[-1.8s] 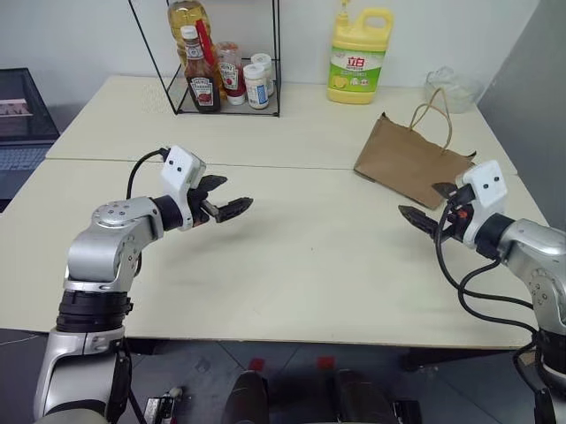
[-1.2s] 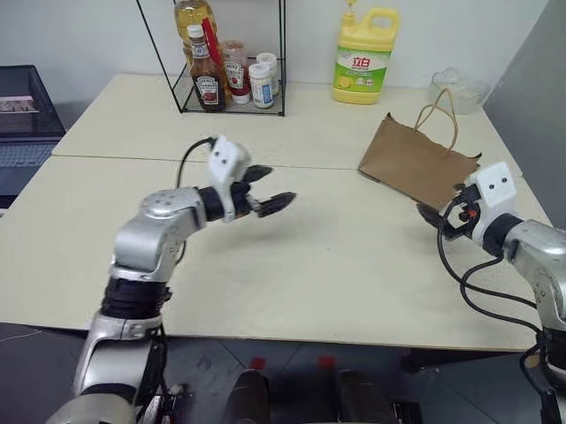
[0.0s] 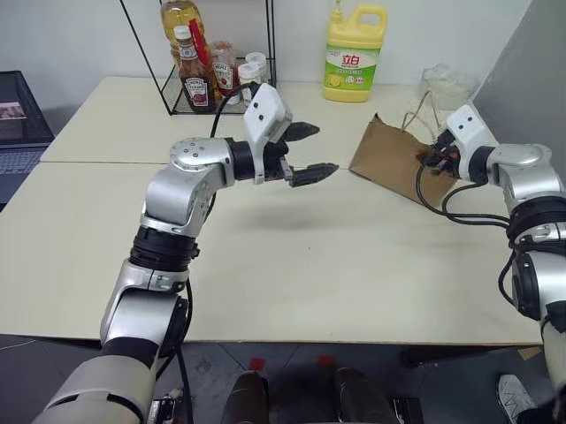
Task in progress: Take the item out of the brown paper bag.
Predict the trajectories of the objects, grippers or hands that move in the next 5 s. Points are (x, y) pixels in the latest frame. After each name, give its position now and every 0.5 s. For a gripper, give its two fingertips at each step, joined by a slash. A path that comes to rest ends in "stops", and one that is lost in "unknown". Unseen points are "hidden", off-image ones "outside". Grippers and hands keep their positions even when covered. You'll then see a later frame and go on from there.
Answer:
brown paper bag: (405, 160) (376, 146) (286, 165) (264, 172) (263, 184) (266, 186) (266, 186) (264, 192) (264, 216) (264, 229) (264, 230)
left gripper: (320, 130)/(340, 167) (279, 164)/(298, 197) (224, 192)/(254, 216) (207, 198)/(241, 218) (210, 193)/(242, 216) (204, 171)/(235, 195) (193, 85)/(223, 116) (230, 127)/(246, 163) (238, 185)/(253, 218) (244, 218)/(256, 253) (254, 234)/(255, 275)
right gripper: (424, 150)/(417, 157) (392, 136)/(388, 140) (297, 150)/(294, 155) (276, 157)/(273, 162) (273, 164)/(271, 169) (316, 140)/(306, 178) (345, 186)/(324, 217) (354, 192)/(328, 219) (359, 196)/(334, 222) (360, 210)/(338, 237) (357, 237)/(342, 272)

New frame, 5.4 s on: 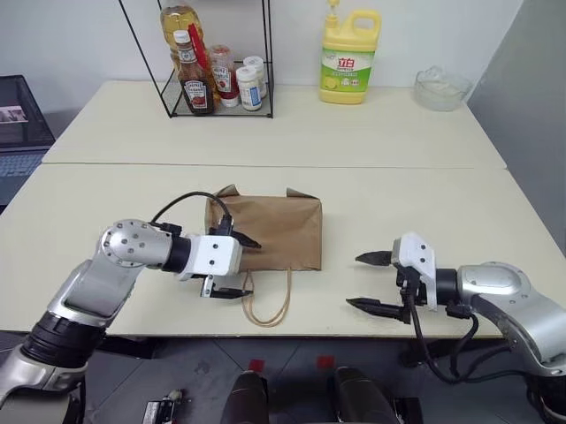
brown paper bag: (264, 231) (264, 231) (264, 231) (265, 231) (267, 223) (269, 217) (270, 214) (270, 212) (272, 208) (277, 206) (283, 204)
left gripper: (262, 246)/(254, 292) (261, 251)/(252, 296) (257, 251)/(247, 294) (277, 256)/(272, 284) (274, 228)/(271, 234) (272, 207)/(271, 211) (271, 204)/(271, 207) (271, 196)/(271, 200) (271, 176)/(271, 179) (271, 160)/(271, 163) (272, 150)/(272, 154)
right gripper: (355, 259)/(345, 300) (344, 268)/(337, 312) (344, 270)/(337, 313) (345, 270)/(339, 314) (328, 270)/(328, 317) (298, 260)/(301, 304) (280, 250)/(281, 286) (276, 261)/(277, 276) (277, 269)/(278, 272) (283, 269)/(283, 272) (292, 269)/(292, 271)

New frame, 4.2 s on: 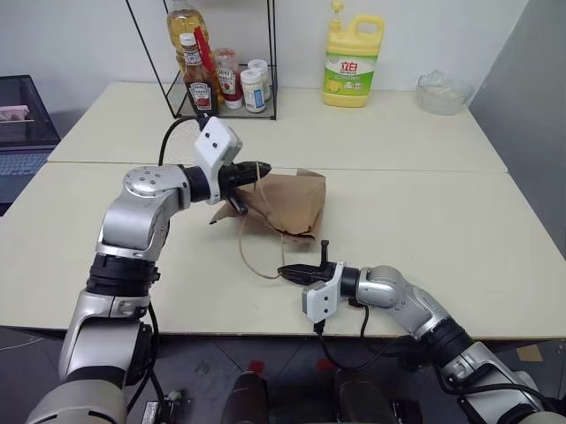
brown paper bag: (273, 207) (279, 205) (285, 204) (289, 202) (290, 202) (290, 204) (289, 207) (288, 210) (288, 196) (288, 190) (287, 190)
orange soda bottle: hidden hidden hidden hidden hidden hidden hidden (293, 214) (294, 202) (293, 199) (291, 203)
left gripper: (271, 165)/(271, 169) (271, 156)/(271, 160) (272, 147)/(272, 150) (272, 137)/(272, 140) (272, 137)/(272, 140) (270, 132)/(270, 136) (268, 119)/(268, 123) (265, 107)/(265, 111) (273, 111)/(273, 116) (281, 108)/(281, 112) (288, 106)/(288, 111)
right gripper: (278, 269)/(278, 272) (287, 269)/(287, 272) (295, 269)/(296, 271) (305, 269)/(306, 272) (308, 271)/(309, 273) (313, 273)/(313, 276) (320, 279)/(321, 282) (328, 284)/(329, 288) (324, 221)/(309, 259) (331, 171)/(307, 211) (331, 165)/(306, 205)

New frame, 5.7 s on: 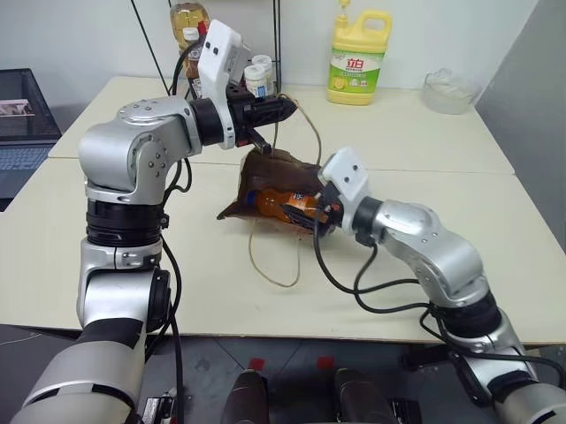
brown paper bag: (286, 194) (287, 195) (286, 194) (288, 198) (294, 207) (294, 206) (298, 199) (298, 191) (292, 189) (291, 186) (290, 184)
orange soda bottle: (287, 206) (287, 207) (285, 207) (288, 209) (297, 214) (289, 213) (309, 199) (357, 186) (423, 217) (412, 216) (403, 216)
left gripper: (296, 103)/(296, 108) (300, 104)/(300, 108) (301, 104)/(301, 109) (301, 103)/(301, 108) (302, 102)/(302, 106) (302, 102)/(302, 107) (291, 106)/(291, 110) (269, 110)/(269, 115) (270, 113)/(270, 117) (252, 116)/(260, 124) (238, 119)/(252, 130)
right gripper: (301, 175)/(279, 206) (290, 184)/(272, 214) (284, 185)/(270, 213) (292, 186)/(277, 212) (313, 192)/(298, 225) (309, 198)/(294, 226) (328, 182)/(314, 213) (370, 168)/(352, 207) (439, 202)/(417, 233) (423, 195)/(403, 229) (410, 190)/(391, 225)

